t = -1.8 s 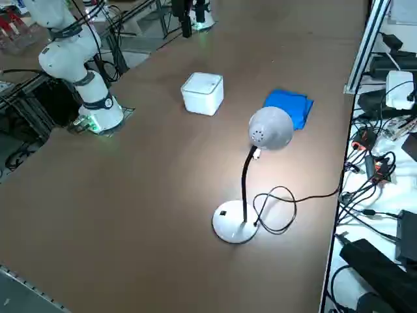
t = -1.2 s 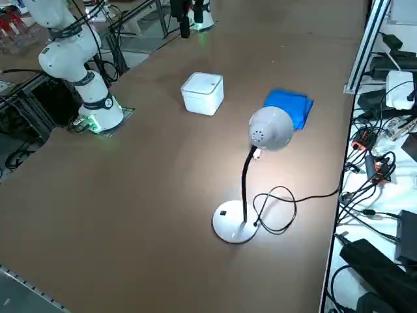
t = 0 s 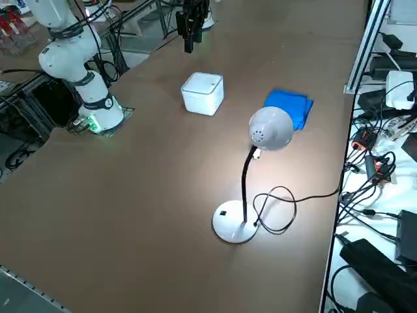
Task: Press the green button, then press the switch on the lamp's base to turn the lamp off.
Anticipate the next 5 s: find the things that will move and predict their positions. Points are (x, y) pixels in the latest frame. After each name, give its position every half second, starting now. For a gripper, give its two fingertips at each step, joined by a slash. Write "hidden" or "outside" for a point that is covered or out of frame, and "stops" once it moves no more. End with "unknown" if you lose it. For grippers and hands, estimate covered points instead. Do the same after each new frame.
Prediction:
gripper: (189, 52)/(198, 43) (197, 52)/(197, 51) (229, 93)/(230, 93) (254, 125)/(254, 124) (262, 129)/(262, 129) (261, 135)/(261, 135) (262, 138)/(262, 138) stops

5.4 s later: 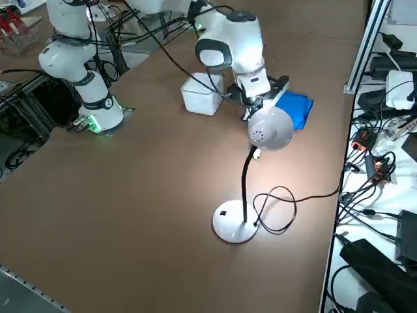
gripper: (260, 133)/(260, 133) (237, 109)/(238, 109) (198, 120)/(199, 120) (180, 151)/(180, 151) (192, 184)/(192, 184) (214, 199)/(214, 198) (221, 206)/(222, 206) (221, 208)/(222, 208) stops

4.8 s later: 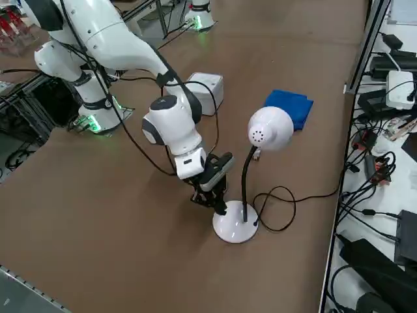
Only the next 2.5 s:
gripper: (222, 212)/(222, 212) (221, 198)/(221, 197) (186, 152)/(190, 149) (168, 112)/(185, 96) (179, 48)/(194, 32) (199, 28)/(213, 13)

